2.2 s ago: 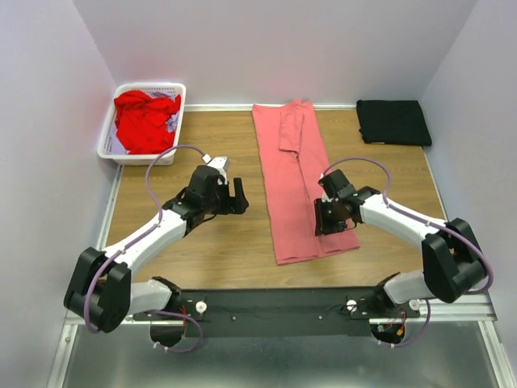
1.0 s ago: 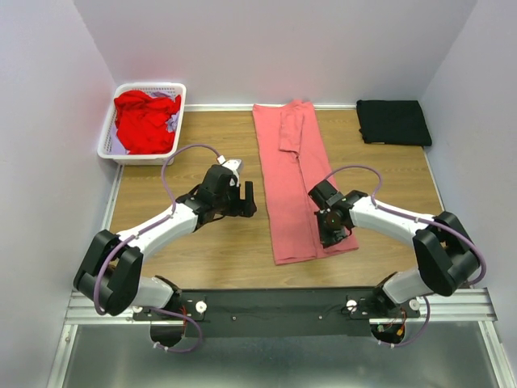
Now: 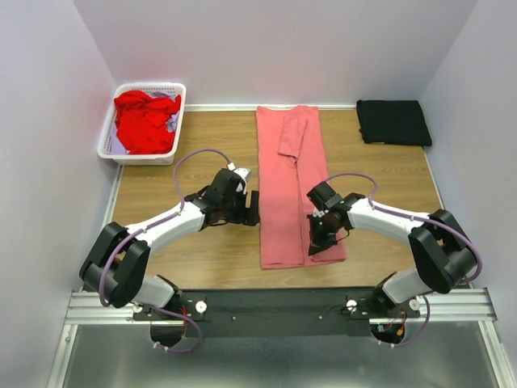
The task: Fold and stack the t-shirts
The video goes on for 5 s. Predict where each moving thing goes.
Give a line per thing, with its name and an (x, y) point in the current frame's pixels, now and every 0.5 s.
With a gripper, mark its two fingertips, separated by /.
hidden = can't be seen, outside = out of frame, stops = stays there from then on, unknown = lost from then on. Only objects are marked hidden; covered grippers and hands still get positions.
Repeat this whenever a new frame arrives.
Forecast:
robot's left gripper: (238, 216)/(259, 220) (242, 223)/(253, 226) (270, 234)/(273, 236) (286, 246)/(288, 247) (280, 245)/(282, 246) (264, 220)/(274, 224) (237, 235)/(251, 239) (235, 239)/(249, 242) (238, 245)/(251, 249) (244, 254)/(253, 256) (251, 256)/(254, 257)
robot's right gripper: (310, 253)/(310, 253) (297, 255)/(297, 255) (297, 256)/(297, 256) (296, 256)/(296, 256) (294, 255)/(294, 255) (303, 247)/(317, 248) (327, 257)/(340, 260) (326, 262)/(332, 264) (327, 263)/(327, 263) stops

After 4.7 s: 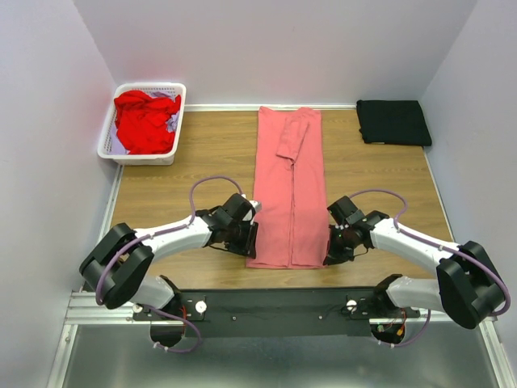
pink t-shirt: (289, 189) (289, 190) (284, 194) (283, 183) (283, 170) (283, 166) (283, 166) (283, 166) (283, 166) (281, 165) (279, 170)
robot's left gripper: (248, 255)/(255, 256) (252, 258)/(252, 258) (246, 265)/(246, 265) (245, 200)/(245, 200) (250, 179)/(250, 179) (247, 167)/(247, 167) (241, 168)/(251, 168) (271, 188)/(271, 188) (267, 203)/(268, 203) (266, 205)/(267, 205) (264, 211)/(264, 211)
robot's right gripper: (326, 263)/(326, 263) (325, 263)/(325, 263) (322, 266)/(322, 266) (324, 205)/(324, 205) (322, 187)/(322, 187) (320, 173)/(320, 173) (315, 175)/(319, 176) (290, 178)/(291, 178) (302, 173)/(308, 173) (289, 191)/(291, 191) (291, 156)/(294, 156)

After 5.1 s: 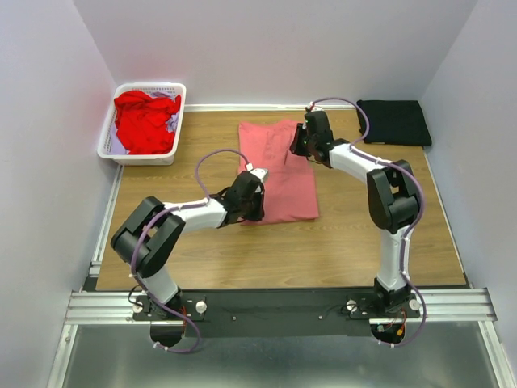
robot's left gripper: (262, 214)/(263, 214) (251, 213)/(253, 214) (244, 220)/(246, 220) (240, 219)/(241, 219) (241, 222)/(242, 222) (236, 220)/(236, 220) (236, 220)/(236, 220) (235, 221)/(235, 221) (215, 212)/(230, 211) (212, 216)/(228, 215) (213, 218)/(229, 218)
robot's right gripper: (290, 149)/(293, 150) (271, 176)/(275, 176) (254, 196)/(255, 196) (267, 183)/(271, 183) (295, 232)/(296, 234) (303, 216)/(304, 217) (288, 216)/(290, 217) (297, 220)/(299, 221) (305, 204)/(314, 206) (304, 218)/(315, 219) (302, 221)/(312, 222)

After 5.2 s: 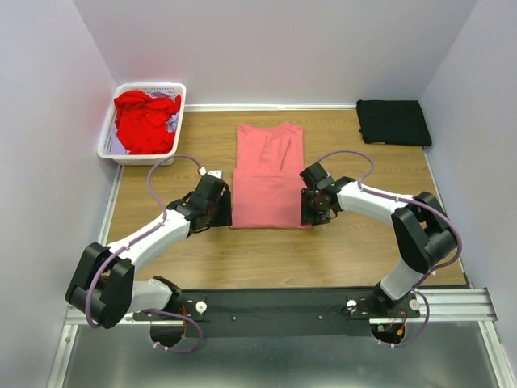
pink t-shirt: (271, 177) (271, 177) (271, 177) (271, 177) (272, 183) (276, 198) (277, 203) (277, 197) (278, 192) (278, 186) (277, 181)
robot's left gripper: (214, 219)/(230, 219) (215, 219)/(232, 219) (222, 218)/(238, 218) (227, 224)/(242, 225) (238, 223)/(238, 223) (239, 249)/(239, 249) (235, 225)/(235, 225) (237, 201)/(237, 201) (248, 172)/(248, 172) (261, 150)/(261, 150) (258, 153)/(258, 153)
robot's right gripper: (302, 223)/(313, 223) (304, 224)/(304, 224) (303, 225)/(303, 225) (302, 225)/(302, 225) (302, 225)/(302, 225) (317, 258)/(317, 258) (314, 233)/(314, 233) (316, 217)/(316, 217) (316, 204)/(316, 204) (317, 190)/(317, 190) (313, 183)/(313, 183)

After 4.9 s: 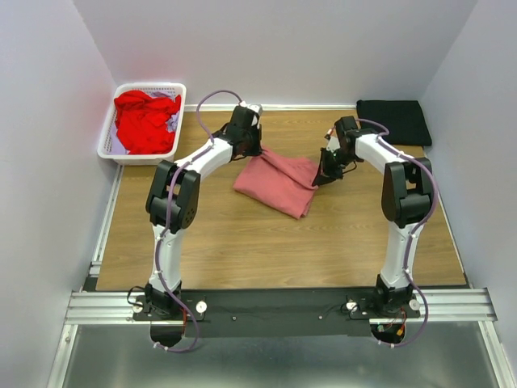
pink t-shirt: (277, 182) (276, 179) (276, 179) (276, 178) (273, 176) (272, 174) stops
robot's left gripper: (259, 151)/(259, 151) (254, 151)/(254, 151) (254, 151)/(254, 151) (253, 151)/(253, 151) (249, 148)/(249, 148) (248, 150)/(248, 150) (240, 144)/(251, 143) (255, 148)/(259, 149) (258, 149)/(260, 149) (250, 149)/(255, 147) (249, 179)/(253, 178)
robot's right gripper: (314, 186)/(314, 186) (309, 173)/(314, 175) (311, 148)/(315, 149) (304, 162)/(307, 163) (304, 163)/(307, 164) (304, 163)/(307, 164) (310, 150)/(317, 152) (297, 158)/(301, 160) (298, 162)/(301, 166) (303, 151)/(305, 155) (282, 186)/(285, 190)

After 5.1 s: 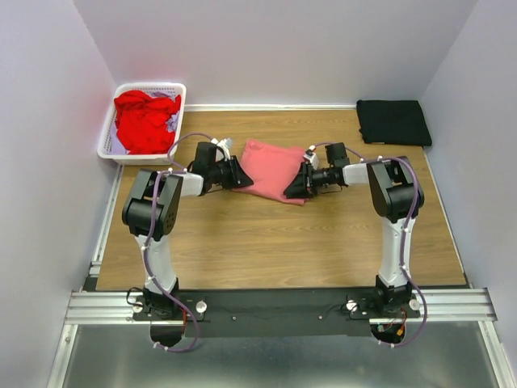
robot's left gripper: (250, 183)/(252, 182) (238, 208)/(242, 206) (227, 191)/(234, 189) (235, 169)/(241, 167) (239, 164)/(240, 163) (229, 162)/(231, 161) (230, 146)/(240, 144) (282, 177)/(296, 186) (299, 193)/(307, 203) (299, 197)/(307, 207) (304, 203)/(304, 203)
robot's right gripper: (285, 194)/(287, 197) (293, 187)/(296, 190) (251, 188)/(254, 191) (260, 164)/(263, 167) (283, 154)/(285, 159) (285, 156)/(287, 160) (299, 145)/(307, 151) (336, 170)/(354, 181) (339, 182)/(357, 195) (336, 184)/(354, 197) (329, 185)/(344, 198)

